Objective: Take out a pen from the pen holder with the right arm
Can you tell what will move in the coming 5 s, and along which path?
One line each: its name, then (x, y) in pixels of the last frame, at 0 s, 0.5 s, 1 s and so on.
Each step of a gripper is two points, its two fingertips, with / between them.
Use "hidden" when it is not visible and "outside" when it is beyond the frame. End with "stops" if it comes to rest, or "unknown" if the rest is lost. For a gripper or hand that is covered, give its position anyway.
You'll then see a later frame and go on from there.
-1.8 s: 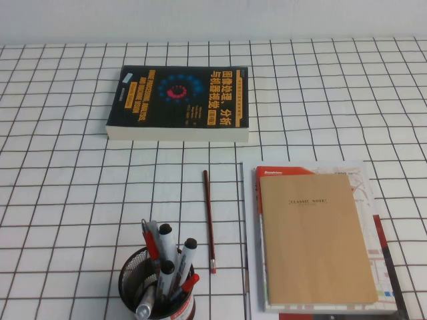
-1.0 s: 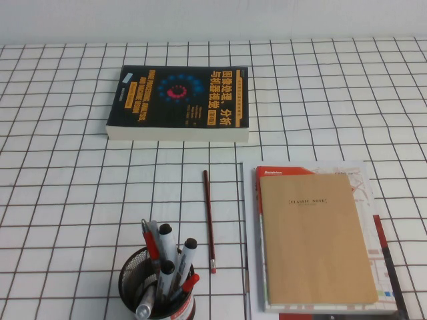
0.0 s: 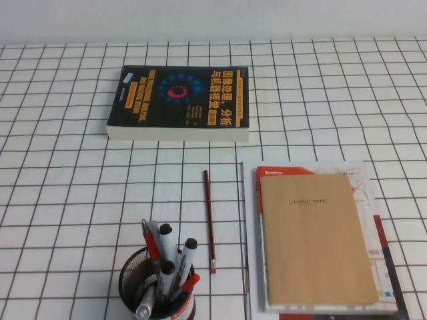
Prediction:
black robot gripper: outside outside outside (276, 217)/(285, 207) (218, 273)/(241, 247) (203, 302)/(227, 277) (193, 319)/(217, 297) (174, 311)/(200, 283) (173, 297)/(199, 274) (173, 287)/(198, 267) (173, 287)/(193, 270)

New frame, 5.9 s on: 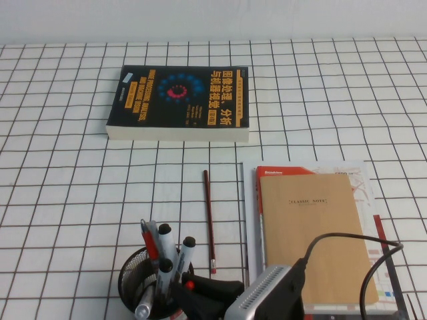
black pen with red cap: (174, 298) (184, 279) (206, 248) (231, 220) (244, 217) (238, 222) (217, 229) (223, 224) (234, 221) stops
black robot gripper: (173, 287)/(183, 277) (188, 261)/(200, 251) (213, 226)/(227, 215) (238, 191)/(251, 182) (248, 180)/(258, 174) (237, 183)/(246, 180) (212, 195)/(222, 192) (209, 187)/(222, 184) (202, 180)/(226, 179) (268, 177)/(281, 183) (353, 218)/(361, 211)

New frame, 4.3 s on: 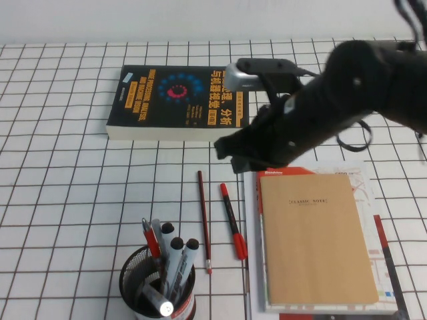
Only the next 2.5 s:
black robot gripper: (221, 157)/(238, 171) (339, 209)/(347, 201) (374, 232)/(381, 227) outside outside outside

